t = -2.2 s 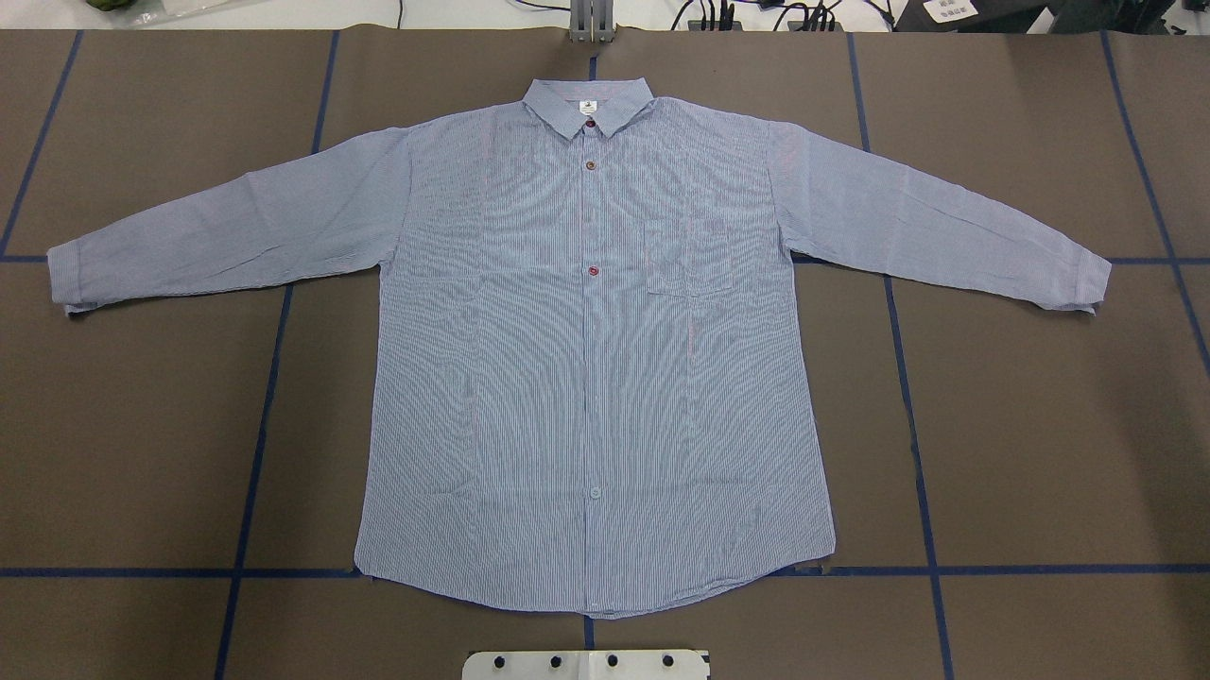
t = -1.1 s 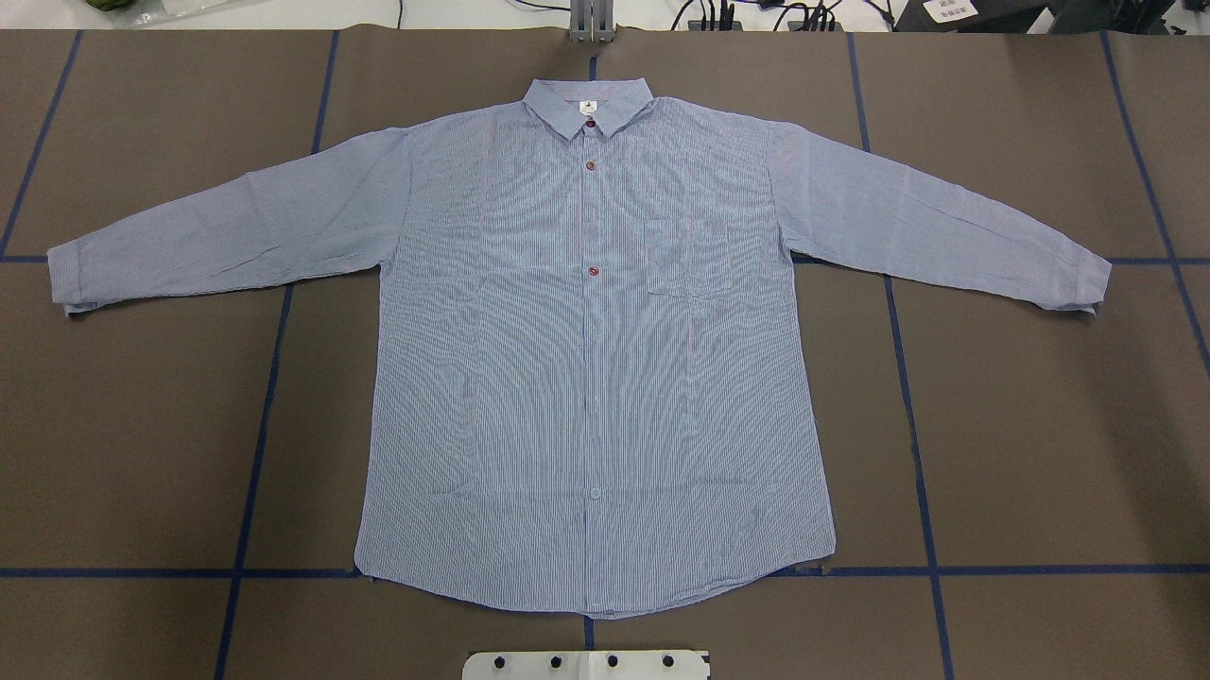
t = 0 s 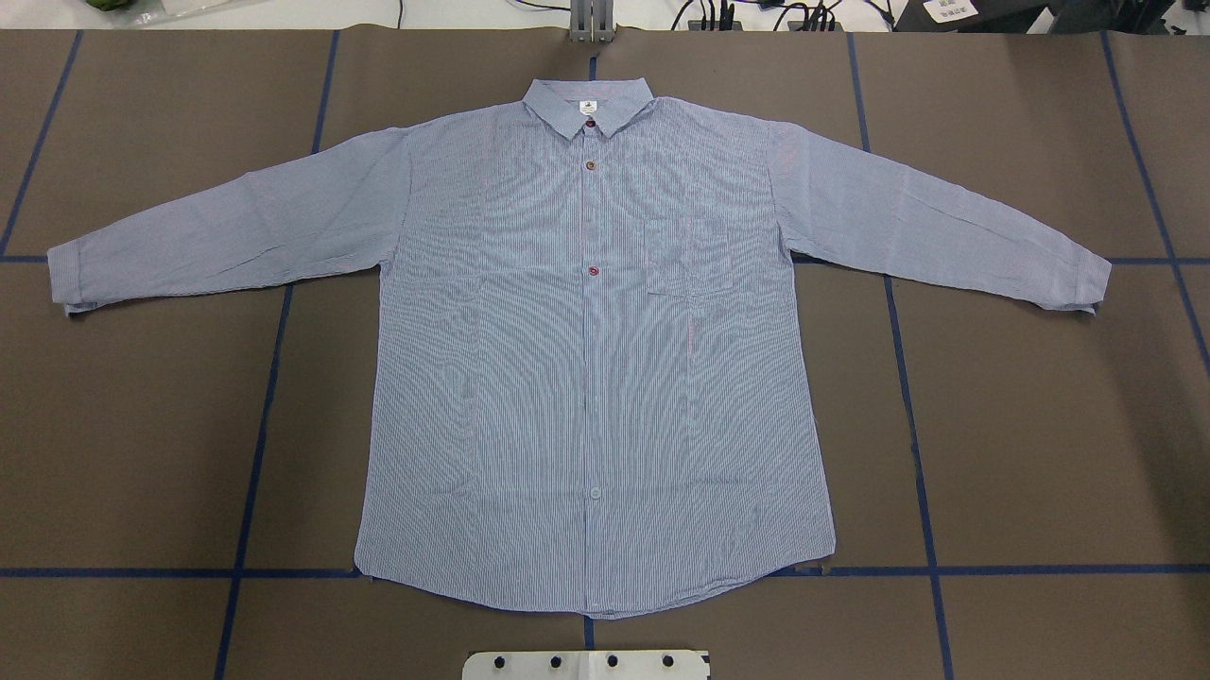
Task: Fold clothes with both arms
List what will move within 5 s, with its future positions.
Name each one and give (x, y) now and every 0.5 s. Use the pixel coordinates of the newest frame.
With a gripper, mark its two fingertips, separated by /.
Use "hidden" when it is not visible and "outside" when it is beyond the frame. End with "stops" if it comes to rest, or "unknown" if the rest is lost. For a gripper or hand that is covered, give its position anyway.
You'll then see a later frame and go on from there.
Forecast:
blue striped shirt: (588, 331) (588, 331) (588, 331) (588, 331) (588, 331) (588, 331) (588, 331) (587, 330) (578, 329) (560, 331) (548, 336)
robot's right gripper: outside (1174, 231)/outside (1096, 261)/(1155, 274) (1080, 282)/(1131, 293) (1077, 292)/(1125, 302) (1073, 298)/(1113, 305) (1084, 299)/(1092, 300) (1085, 266)/(1086, 266) (994, 166)/(994, 166) (767, 78)/(768, 78) (596, 78)/(596, 78)

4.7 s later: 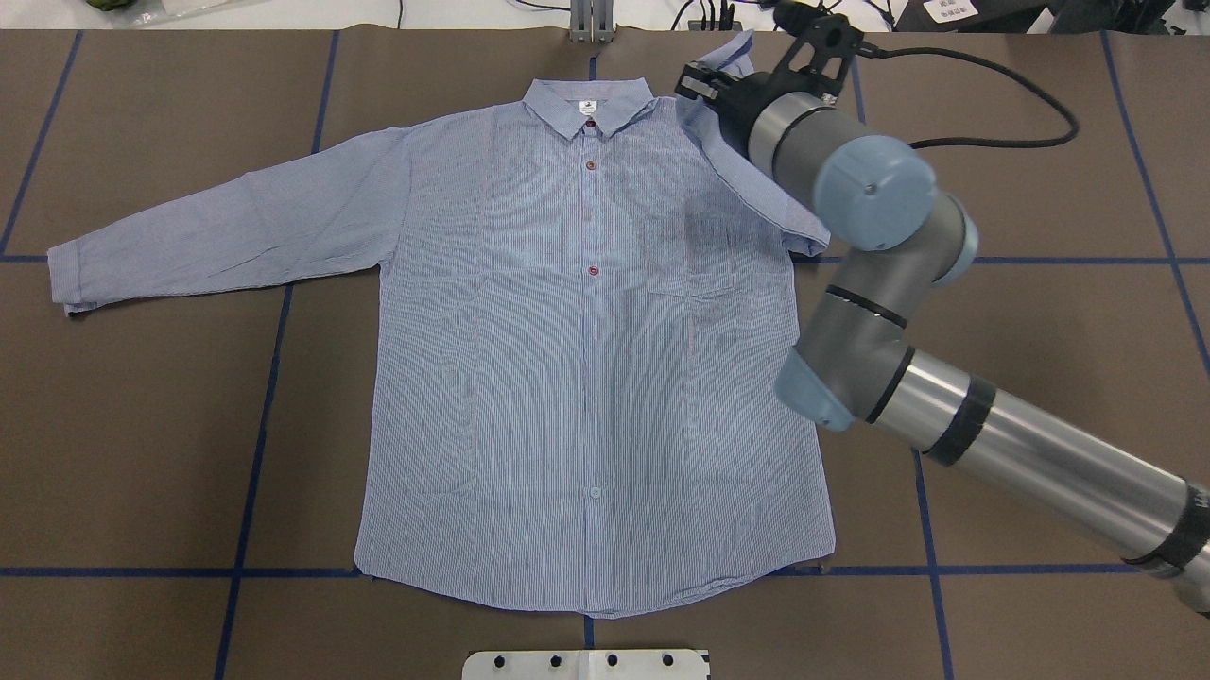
robot's left gripper: outside outside outside outside outside outside outside outside (21, 256)/(74, 266) (37, 273)/(83, 274) (44, 280)/(89, 281)
robot's right gripper: (692, 72)/(693, 72) (540, 87)/(541, 87) (502, 184)/(502, 184) (479, 229)/(490, 230) (429, 183)/(498, 191) (546, 108)/(623, 117) (776, 87)/(859, 84) (1046, 130)/(1131, 110) (1164, 166)/outside stops

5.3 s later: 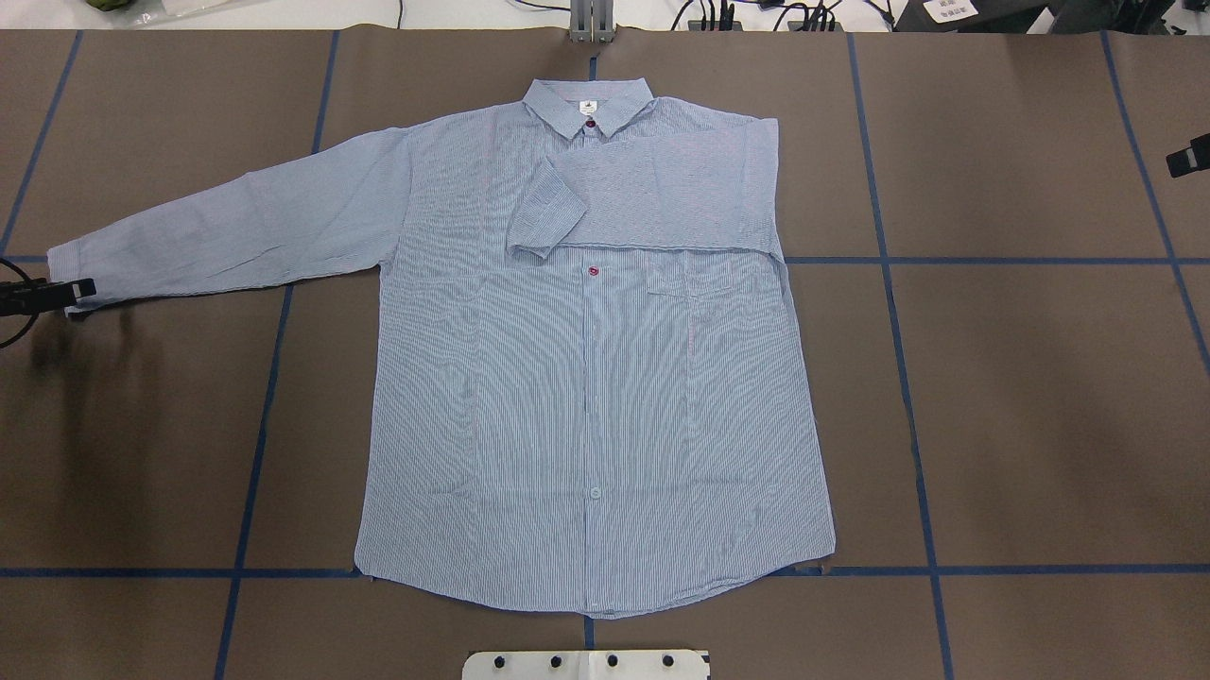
blue striped shirt: (541, 342) (541, 342) (542, 342) (546, 342) (564, 347) (582, 353) (593, 358) stops
robot's left gripper: (49, 285)/(93, 286) (56, 289)/(94, 291) (83, 285)/(86, 285) (126, 262)/(127, 262) (250, 186)/(250, 187) (465, 193)/(465, 193) (612, 177)/(612, 177) (644, 193)/(645, 193) (652, 210)/(653, 210) (663, 264)/(698, 267) (623, 294)/(682, 312)
robot's right gripper: (1171, 167)/outside (1172, 167)/outside (1171, 166)/outside (1171, 167)/outside (1171, 166)/outside (1170, 165)/outside (1169, 163)/outside (1168, 162)/outside (1168, 162)/outside (1168, 162)/outside (1143, 160)/outside

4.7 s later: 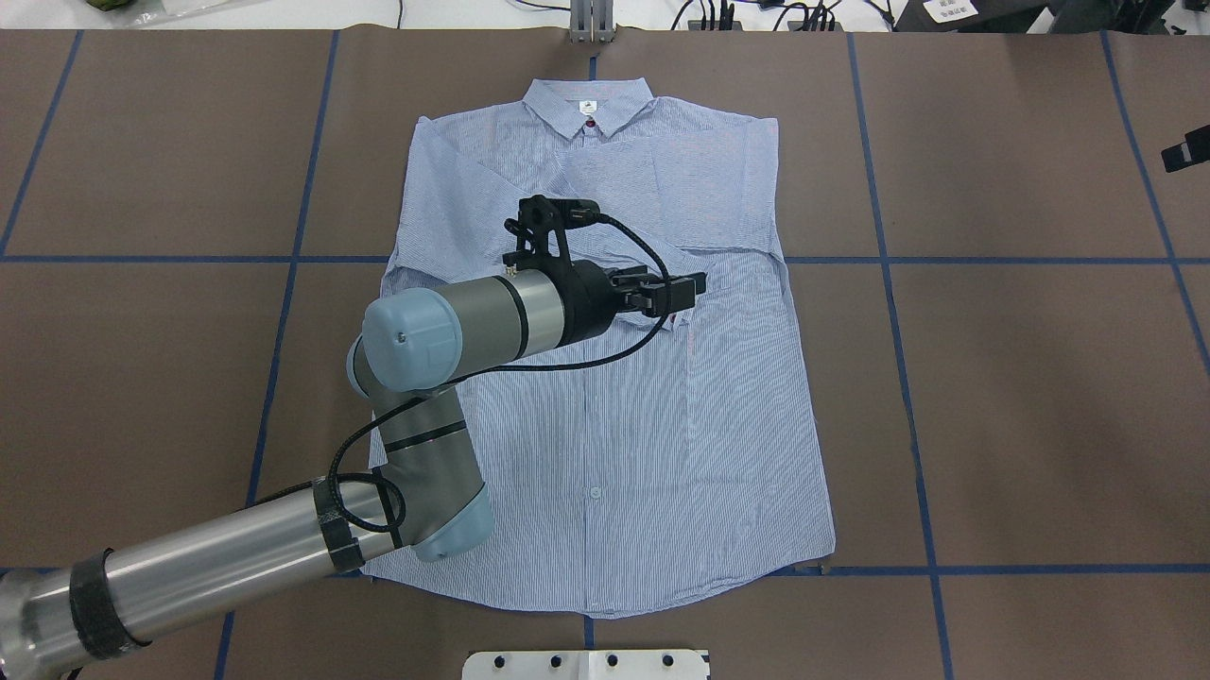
robot's left gripper: (652, 274)/(702, 282) (591, 306)/(651, 329) (465, 340)/(527, 365) (356, 402)/(419, 419) (329, 486)/(396, 495) (334, 534)/(392, 540) (355, 553)/(392, 557) (362, 555)/(395, 559) (356, 555)/(389, 559) (356, 557)/(388, 560) (373, 557)/(382, 558)
robot's right gripper: (1166, 161)/outside (1106, 183)/(1181, 178) (979, 300)/(1055, 302) (877, 422)/(954, 430) (845, 481)/(921, 487) (840, 490)/(916, 495) (836, 496)/(912, 500) stops

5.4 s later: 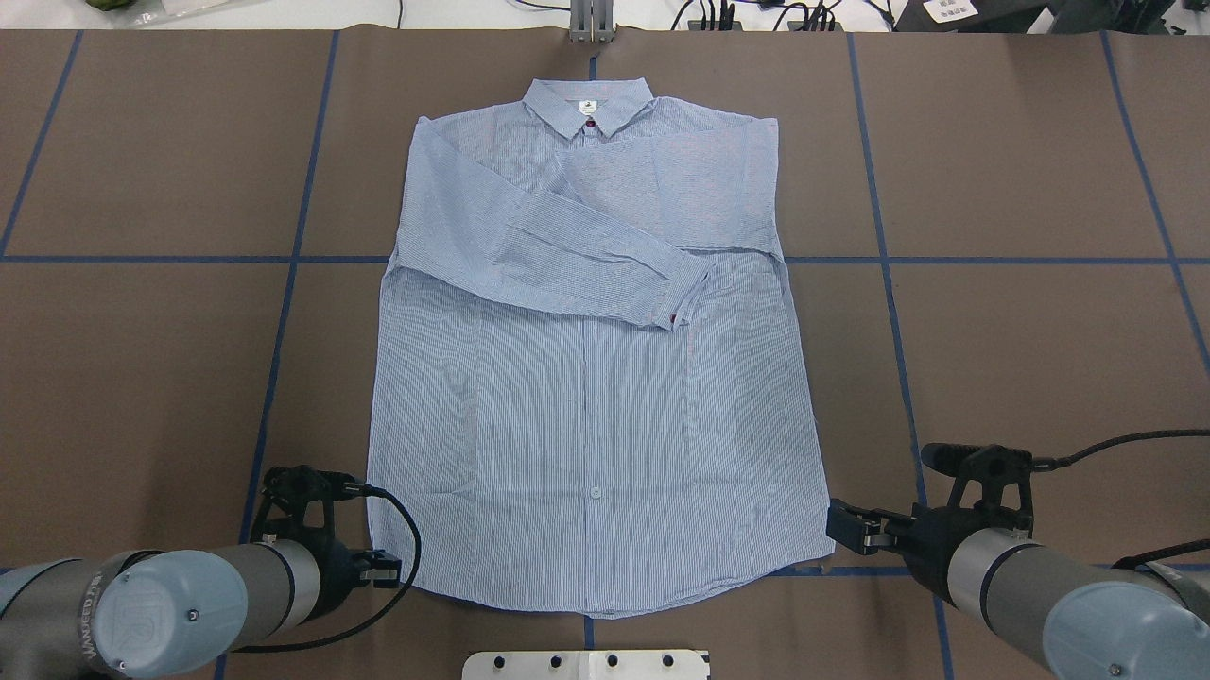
blue striped shirt: (594, 359) (594, 359) (594, 359) (594, 359) (594, 359) (594, 359) (595, 367) (600, 408) (586, 467) (586, 405) (583, 349)
robot's left gripper: (380, 557)/(381, 557) (386, 557)/(387, 557) (391, 552)/(392, 552) (391, 549)/(392, 549) (391, 549)/(392, 549) (391, 549)/(392, 549) (396, 549)/(397, 549) (389, 573)/(390, 573) (298, 608)/(299, 609) (371, 455)/(372, 456) (351, 290)/(352, 290)
robot's right gripper: (833, 506)/(908, 510) (827, 513)/(900, 521) (818, 523)/(868, 532) (803, 527)/(844, 533) (806, 534)/(840, 539) (806, 539)/(826, 542) (815, 542)/(816, 543) (840, 555)/(841, 555) (890, 544)/(892, 545) (835, 430)/(837, 430) (828, 255)/(829, 255)

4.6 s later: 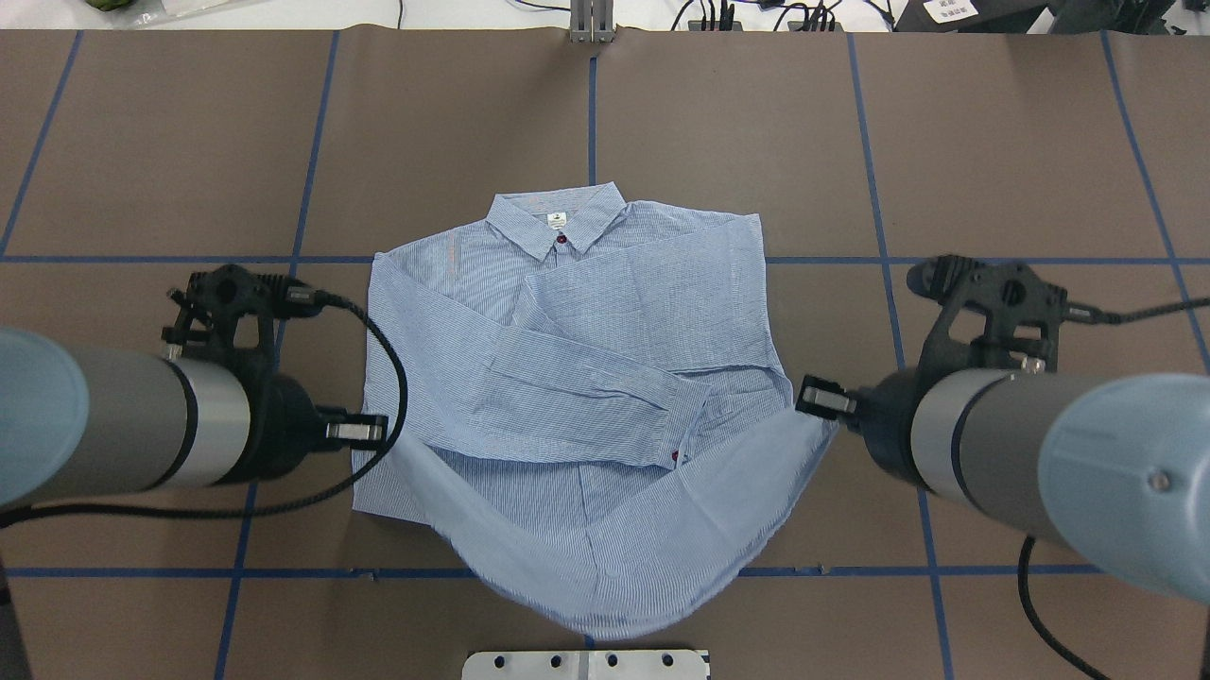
blue striped shirt: (586, 397) (583, 342) (582, 332) (578, 327) stops
robot's left gripper: (372, 432)/(373, 432) (351, 276)/(352, 276) (382, 232)/(383, 232) (380, 237)/(380, 237) (378, 234)/(379, 235) (379, 224)/(386, 226) (347, 237)/(396, 258) (290, 318)/(348, 338) (318, 385)/(373, 398) (357, 427)/(394, 435) (386, 444)/(387, 444)
robot's right gripper: (835, 408)/(837, 409) (818, 239)/(820, 240) (776, 188)/(777, 188) (751, 179)/(753, 179) (761, 178)/(762, 178) (751, 173)/(756, 174) (734, 187)/(785, 193) (738, 193)/(807, 202) stops

